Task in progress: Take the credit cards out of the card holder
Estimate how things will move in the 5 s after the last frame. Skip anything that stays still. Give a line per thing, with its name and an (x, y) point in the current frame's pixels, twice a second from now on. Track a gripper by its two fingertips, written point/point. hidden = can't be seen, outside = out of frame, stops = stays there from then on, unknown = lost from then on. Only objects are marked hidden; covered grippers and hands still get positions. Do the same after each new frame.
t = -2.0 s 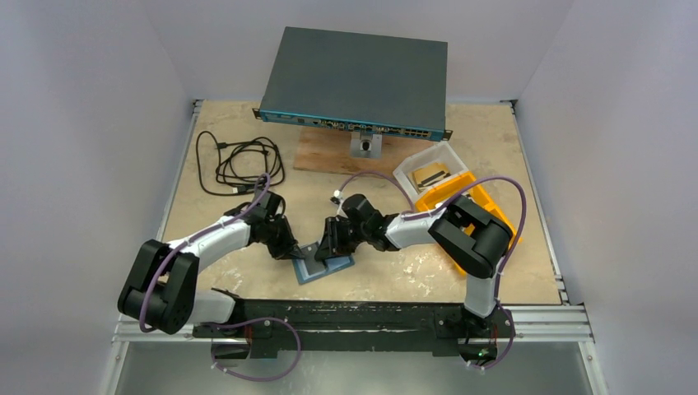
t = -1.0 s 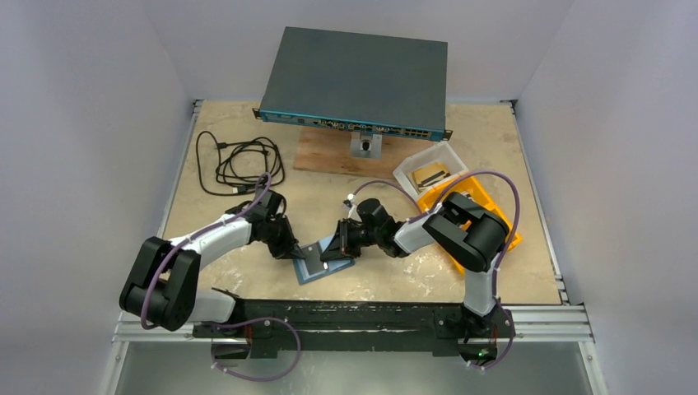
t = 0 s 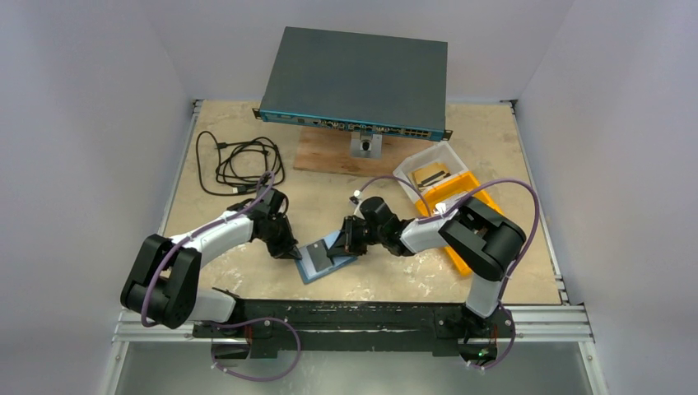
robot's left gripper: (300, 257)/(300, 257) (299, 257)/(299, 257) (314, 248)/(314, 248) (311, 252)/(311, 252) stops

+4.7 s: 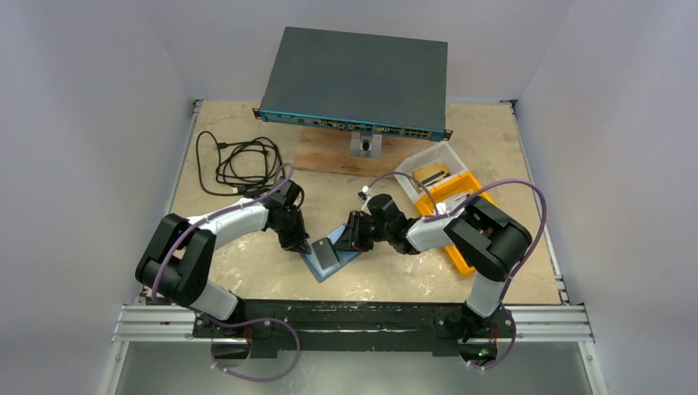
black credit card: (325, 253) (324, 253) (330, 251) (339, 246) (337, 248) (336, 249) (335, 250) (335, 248) (339, 243) (352, 232) (378, 224)
robot's left gripper: (309, 251)/(309, 251) (309, 251)/(309, 251) (307, 252)/(307, 252) (306, 252)/(306, 252) (306, 252)/(306, 252) (302, 241)/(304, 240) (315, 252)/(315, 252) (316, 253)/(316, 253) (315, 253)/(315, 253) (312, 247)/(313, 246) (315, 232)/(327, 229)
robot's right gripper: (335, 247)/(338, 248) (331, 246)/(334, 247) (338, 244)/(338, 244) (347, 239)/(347, 239) (337, 243)/(340, 243) (337, 243)/(341, 244) (336, 243)/(341, 244) (335, 250)/(339, 250) (348, 241)/(348, 241) (354, 231)/(354, 231) (378, 222)/(378, 222)

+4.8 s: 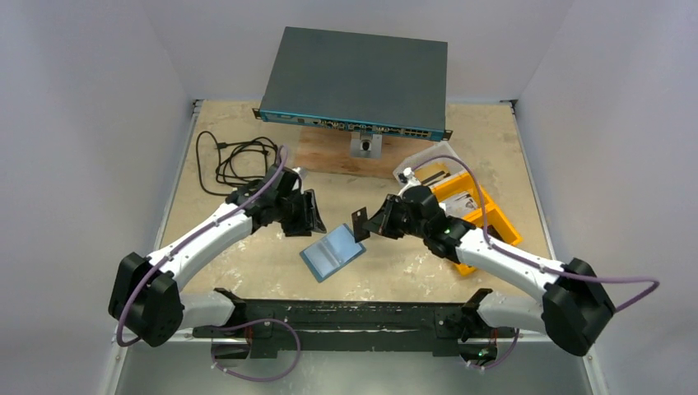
black credit card: (361, 224) (415, 225) (449, 233) (464, 238) (477, 244) (477, 248) (477, 248) (477, 248) hidden hidden hidden
robot's left gripper: (313, 233)/(324, 230) (320, 232)/(331, 231) (321, 235)/(333, 233) (321, 236)/(332, 234) (321, 236)/(332, 234) (319, 236)/(331, 234) (316, 235)/(328, 233) (298, 234)/(310, 230) (282, 244)/(294, 238) (276, 244)/(289, 237) (276, 248)/(288, 241)
robot's right gripper: (364, 225)/(364, 225) (416, 225)/(416, 225) (478, 225)/(478, 225) (490, 232)/(490, 232) (483, 227)/(494, 234) (468, 210)/(496, 226) (452, 200)/(483, 216) (376, 205)/(407, 208) (329, 239)/(348, 233) (321, 256)/(333, 248) (321, 257)/(332, 251)

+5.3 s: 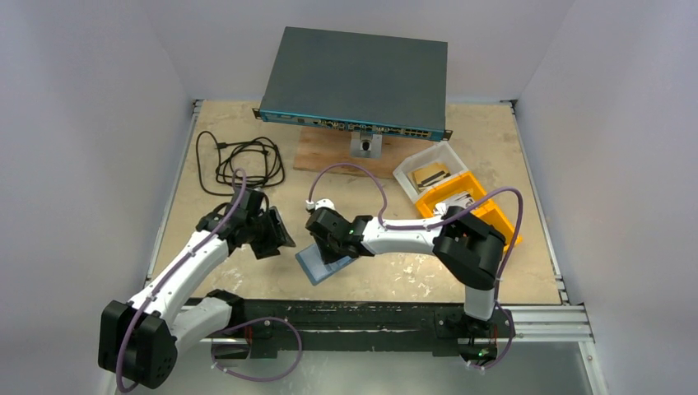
robot's left gripper: (281, 251)/(293, 244) (300, 250)/(300, 250) (309, 260)/(309, 260) (310, 259)/(310, 259) (318, 250)/(318, 250) (336, 245)/(337, 245) (332, 245)/(333, 245) (308, 258)/(310, 257) stops
robot's right gripper: (324, 257)/(326, 256) (323, 255)/(323, 255) (325, 253)/(327, 253) (334, 250)/(337, 249) (338, 247)/(341, 247) (347, 231)/(351, 231) (340, 247)/(342, 247) (340, 254)/(342, 253) (328, 258)/(332, 257) (327, 250)/(334, 250) (325, 251)/(330, 250)

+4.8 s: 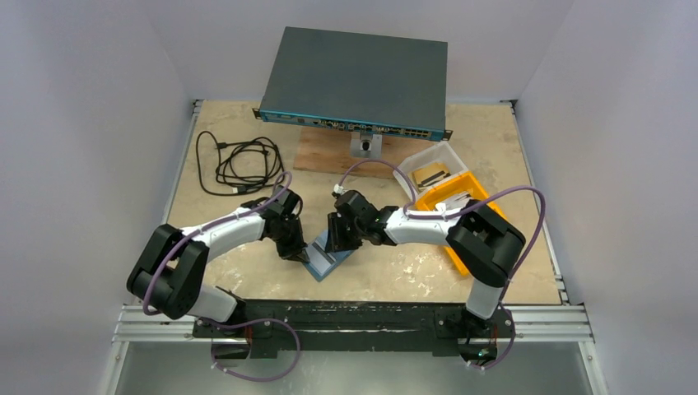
silver credit card with black stripe: (322, 256) (321, 258) (320, 259) (320, 259) (323, 259) (323, 260) (323, 259) (324, 258) (326, 257) (333, 252) (362, 238)
robot's left gripper: (307, 260)/(307, 260) (307, 260)/(307, 260) (307, 259)/(307, 259) (305, 259)/(305, 259) (305, 259)/(305, 259) (305, 259)/(305, 259) (304, 248)/(305, 248) (312, 255)/(312, 255) (313, 255)/(313, 255) (313, 255)/(313, 255) (310, 246)/(311, 245)
robot's right gripper: (327, 250)/(332, 249) (323, 254)/(328, 253) (326, 259)/(327, 259) (327, 258)/(327, 258) (334, 259)/(335, 259) (328, 260)/(332, 260) (329, 259)/(332, 260) (329, 259)/(332, 259) (331, 259)/(331, 259) (338, 251)/(338, 251) (345, 242)/(345, 242)

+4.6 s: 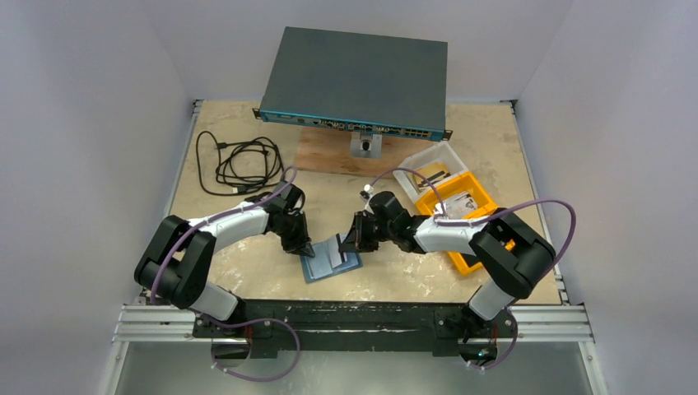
silver credit card with black stripe: (336, 250) (372, 234) (407, 217) (444, 211) (449, 210) stops
robot's left gripper: (313, 255)/(313, 255) (306, 238)/(316, 236) (298, 238)/(322, 235) (299, 238)/(323, 236) (299, 237)/(323, 236) (298, 236)/(322, 236) (288, 237)/(313, 234) (277, 243)/(303, 237) (270, 244)/(295, 235) (265, 245)/(290, 234) (265, 250)/(290, 239)
robot's right gripper: (340, 249)/(340, 249) (349, 238)/(349, 238) (393, 214)/(393, 214) (448, 202)/(448, 202) (456, 196)/(459, 201) (446, 184)/(460, 198) (409, 194)/(427, 205) (364, 239)/(383, 243) (331, 244)/(350, 242) (317, 254)/(336, 250) (312, 257)/(328, 252)

